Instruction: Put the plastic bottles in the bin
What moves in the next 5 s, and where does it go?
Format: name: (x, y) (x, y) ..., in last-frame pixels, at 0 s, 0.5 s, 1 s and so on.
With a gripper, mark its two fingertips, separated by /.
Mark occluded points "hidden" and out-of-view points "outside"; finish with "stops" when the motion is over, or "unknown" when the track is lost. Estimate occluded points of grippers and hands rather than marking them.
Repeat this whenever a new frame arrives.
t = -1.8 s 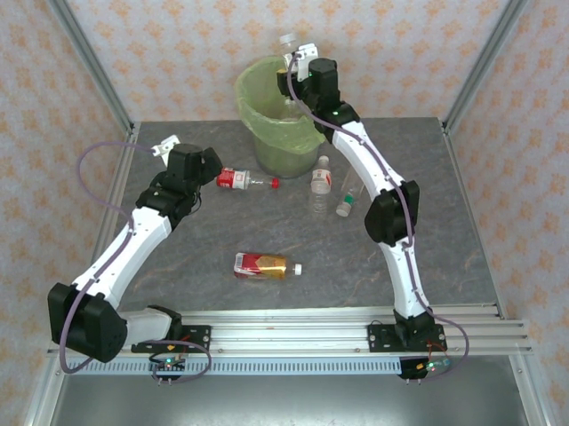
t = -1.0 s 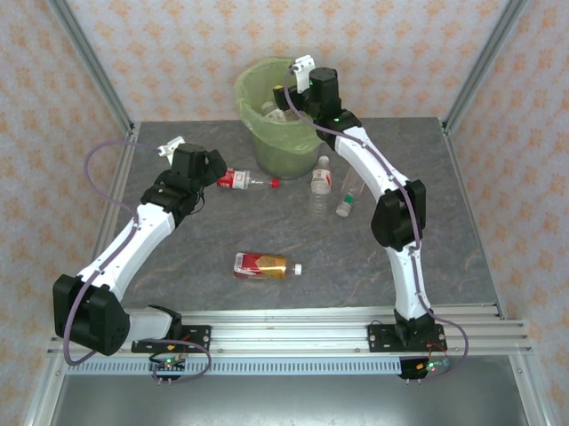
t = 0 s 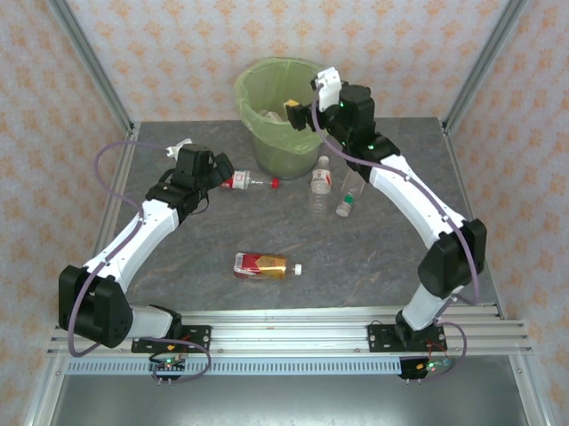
bottle with red and gold label: (266, 266) (266, 266) (266, 266) (266, 266) (266, 266) (266, 266) (266, 265) (266, 262) (267, 255) (271, 242) (268, 221)
robot's left gripper: (192, 178)/(222, 163) (202, 181)/(232, 171) (241, 208)/(271, 219) (263, 233)/(277, 265) (266, 257)/(268, 291) (263, 251)/(265, 284) (265, 252)/(267, 280) (265, 251)/(268, 272) (266, 246)/(271, 266) (272, 232)/(281, 252) (265, 210)/(279, 226)
robot's right gripper: (292, 102)/(325, 86) (316, 143)/(349, 133) (327, 161)/(360, 159) (337, 165)/(369, 167) (339, 166)/(371, 170) (339, 168)/(371, 173) (339, 169)/(371, 174) stops

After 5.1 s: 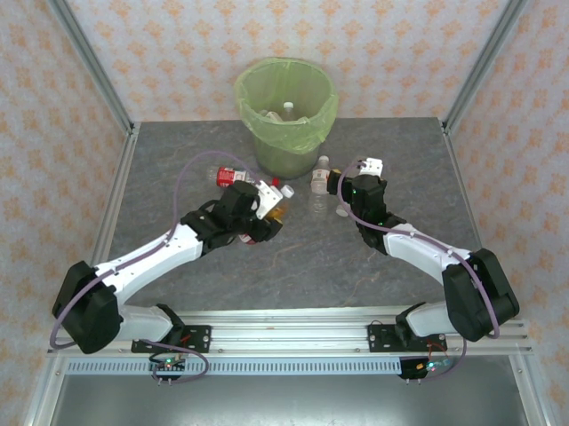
bottle with red and gold label: (267, 217) (262, 191) (265, 170) (275, 141) (284, 116) (294, 93) (305, 71) (294, 78) (290, 81) (300, 110) (302, 116)
robot's left gripper: (262, 206)/(278, 221) (254, 183)/(274, 194) (258, 162)/(278, 171) (265, 138)/(286, 147) (282, 98)/(304, 107) (287, 61)/(311, 67) (293, 62)/(315, 70) (278, 67)/(298, 75) (275, 65)/(300, 74) (271, 55)/(303, 65) (271, 61)/(303, 66)
robot's right gripper: (338, 172)/(369, 177) (334, 171)/(364, 176) (333, 169)/(363, 176) (334, 165)/(363, 172) (336, 166)/(365, 172) (346, 168)/(376, 175) (351, 173)/(381, 180) stops

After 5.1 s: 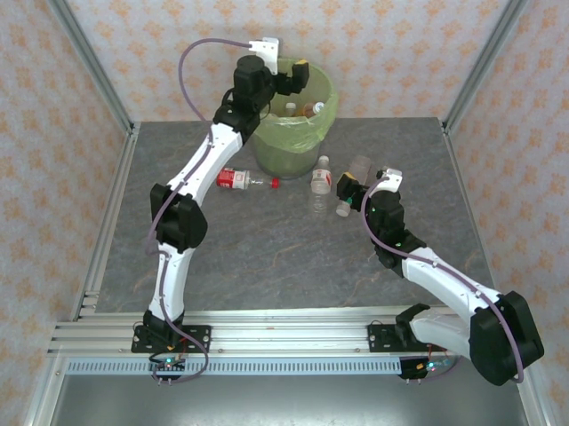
clear bottle with green neck band: (353, 185) (353, 185) (353, 185) (353, 184) (352, 184) (353, 184) (356, 185) (362, 185) (369, 174) (370, 161) (368, 142)
robot's left gripper: (269, 57)/(301, 62) (249, 60)/(282, 58) (208, 109)/(241, 98) (182, 147)/(215, 132) (171, 148)/(206, 133) (173, 150)/(208, 136) (173, 151)/(208, 137) (175, 151)/(210, 138) (178, 152)/(212, 139) stops
robot's right gripper: (348, 174)/(378, 183) (351, 180)/(380, 189) (367, 183)/(393, 198) (349, 181)/(375, 194) (341, 199)/(364, 210) (341, 201)/(358, 207) (345, 202)/(358, 207) (350, 205)/(361, 209) (355, 196)/(366, 200) (357, 185)/(368, 189) (354, 172)/(366, 173)

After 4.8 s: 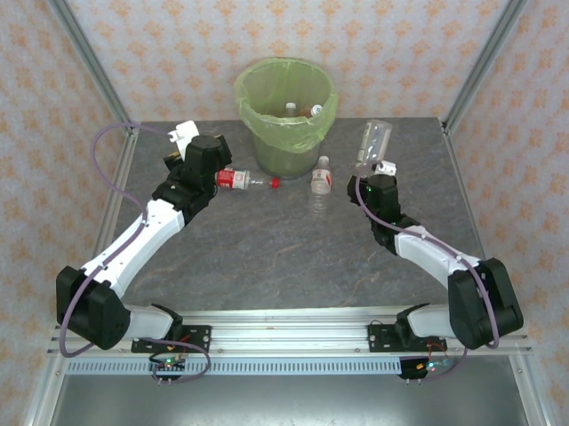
clear bottle with green neck band: (371, 153) (364, 125) (345, 90) (321, 72) (301, 67) (296, 77) (292, 101) (283, 112) (293, 109) stops
robot's left gripper: (179, 154)/(213, 140) (179, 155)/(213, 141) (175, 159)/(209, 145) (169, 161)/(203, 145) (166, 163)/(200, 147) (162, 169)/(196, 153) (161, 169)/(195, 153) (161, 172)/(195, 155) (167, 176)/(197, 158) (176, 182)/(204, 163) (184, 182)/(211, 163)
robot's right gripper: (356, 178)/(367, 181) (354, 154)/(367, 154) (346, 122)/(359, 117) (334, 101)/(345, 91) (320, 92)/(328, 79) (320, 100)/(325, 87) (317, 95)/(326, 69) (314, 90)/(330, 63) (314, 91)/(343, 64) (319, 109)/(353, 90) (340, 147)/(376, 143)

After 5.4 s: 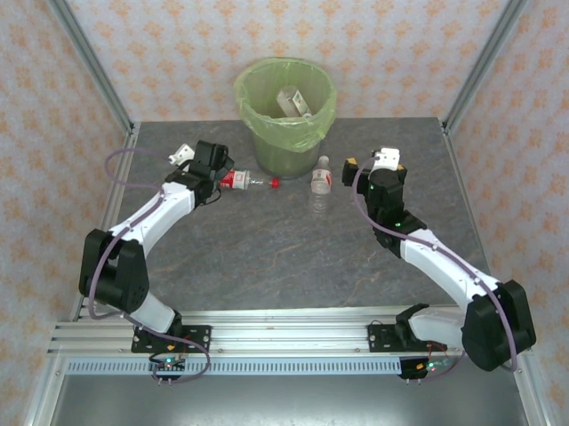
bottle with red cap and red label: (242, 179) (242, 179) (242, 179) (242, 179) (236, 187) (230, 195) (226, 201) (227, 198) (230, 191) (231, 181) (235, 158)
robot's left gripper: (197, 184)/(219, 161) (214, 189)/(228, 162) (221, 191)/(233, 164) (225, 196)/(236, 171) (216, 200)/(233, 181) (208, 203)/(229, 192) (212, 199)/(230, 193) (215, 195)/(232, 190) (216, 182)/(234, 177) (218, 173)/(235, 168) (224, 145)/(241, 139)
robot's right gripper: (355, 160)/(389, 164) (364, 157)/(399, 163) (369, 156)/(405, 163) (369, 159)/(405, 165) (369, 160)/(405, 166) (372, 160)/(407, 167) (370, 161)/(406, 167) (369, 161)/(404, 168) (369, 162)/(403, 170) (367, 165)/(396, 178) (365, 174)/(389, 192)

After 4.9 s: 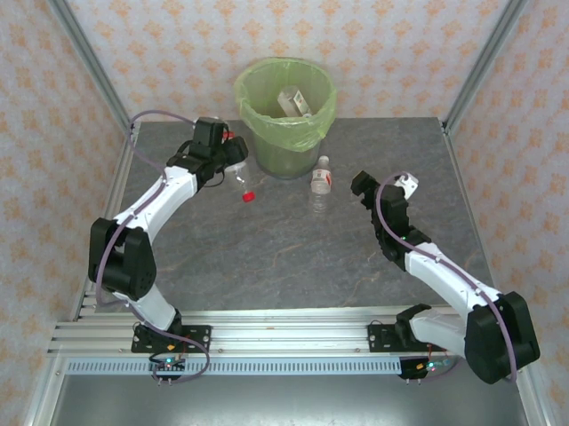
bottle with red cap and red label: (235, 165) (237, 129) (254, 86) (272, 69) (270, 60) (269, 82) (269, 88) stops
robot's left gripper: (223, 153)/(240, 147) (219, 115)/(236, 107) (245, 68)/(265, 65) (258, 47)/(279, 49) (257, 37)/(278, 39) (257, 56)/(288, 65) (252, 53)/(286, 59) (229, 77)/(264, 76) (193, 135)/(226, 122) (181, 145)/(211, 127) (170, 153)/(199, 133)
robot's right gripper: (365, 175)/(390, 192) (366, 174)/(390, 191) (371, 171)/(395, 189) (376, 177)/(401, 195) (377, 177)/(402, 195) (376, 178)/(401, 197) (361, 183)/(387, 199) (340, 192)/(367, 205) (324, 182)/(351, 193) (310, 179)/(338, 187) (309, 187)/(334, 190)

